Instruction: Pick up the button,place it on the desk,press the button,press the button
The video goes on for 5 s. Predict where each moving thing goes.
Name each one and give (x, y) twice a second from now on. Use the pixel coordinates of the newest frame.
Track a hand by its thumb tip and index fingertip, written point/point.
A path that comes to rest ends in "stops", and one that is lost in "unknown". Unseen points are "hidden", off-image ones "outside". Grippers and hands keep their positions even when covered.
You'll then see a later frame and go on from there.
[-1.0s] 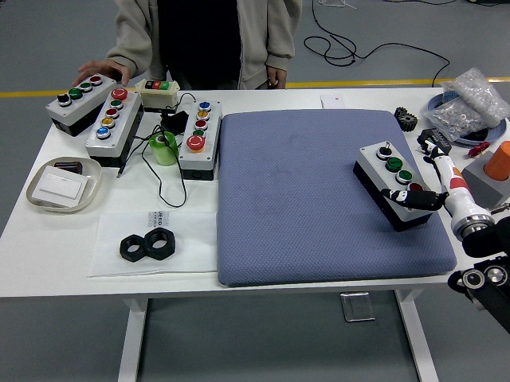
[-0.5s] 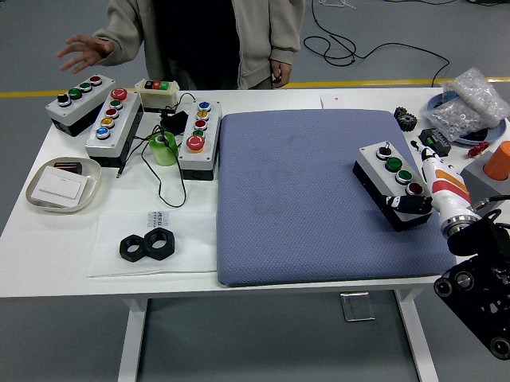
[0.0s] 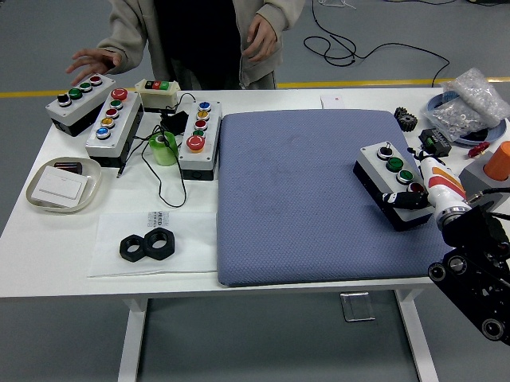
grey four-button control box: (394, 185) (394, 187) (373, 190) (326, 209) (318, 226) (322, 227) stops
grey four-button control box: (81, 104) (81, 104) (81, 104) (81, 104) (81, 104) (74, 87) (176, 71) (233, 81) (232, 90) (221, 69) (155, 57)
white five-fingered robot hand: (381, 197)/(408, 149) (385, 197)/(407, 162) (368, 205)/(380, 164) (330, 228)/(318, 180) (325, 246)/(305, 198) (330, 245)/(303, 187) (335, 217)/(320, 148) (360, 193)/(351, 138) (371, 207)/(351, 187) (364, 216)/(348, 205) (366, 221)/(351, 209)
human hand on the left: (117, 65)/(66, 72) (125, 86)/(72, 84) (123, 64)/(69, 69) (121, 67)/(69, 77) (122, 83)/(74, 83) (105, 73)/(67, 68) (169, 54)/(167, 65) (211, 60)/(226, 80) (211, 73)/(226, 89) (198, 54)/(208, 72) (151, 42)/(139, 51)
human hand on the right: (249, 41)/(243, 54) (260, 68)/(254, 77) (255, 71)/(249, 80) (243, 73)/(237, 82) (237, 74)/(231, 83) (240, 75)/(234, 83) (252, 67)/(252, 78) (252, 63)/(257, 76) (253, 69)/(257, 80) (251, 72)/(251, 81) (248, 75)/(241, 82)

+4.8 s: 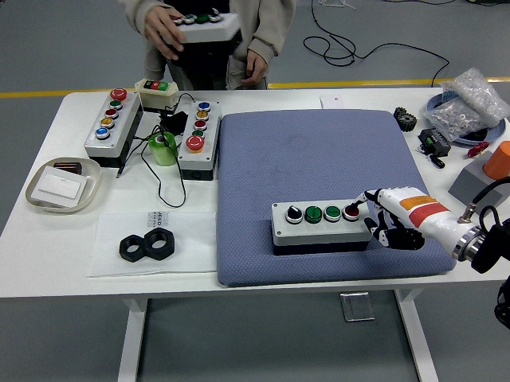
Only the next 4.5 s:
grey four-button control box: (206, 35) (78, 89) (86, 102) (86, 102) (86, 102) (188, 63) (235, 75) (240, 93) stops
white five-fingered robot hand: (366, 219)/(351, 208) (366, 225)/(351, 212) (355, 208)/(336, 197) (345, 219)/(328, 209) (347, 228)/(331, 215) (367, 186)/(356, 153) (425, 129)/(429, 103) (473, 112)/(473, 113) (482, 130)/(471, 132) (481, 141)/(469, 134)
human hand on the left: (181, 16)/(184, 40) (106, 82)/(73, 67) (116, 88)/(68, 70) (110, 90)/(70, 98) (112, 90)/(65, 98) (196, 46)/(194, 56) (238, 59)/(254, 71) (266, 104)/(279, 113) (267, 176)/(285, 189) (253, 232)/(279, 251)
human hand on the right: (249, 75)/(242, 82) (246, 76)/(239, 83) (249, 76)/(241, 83) (247, 77)/(241, 84) (250, 76)/(243, 84) (263, 74)/(256, 82) (295, 77)/(286, 85) (340, 81)/(332, 87) (366, 82)/(360, 88) (373, 80)/(368, 88)

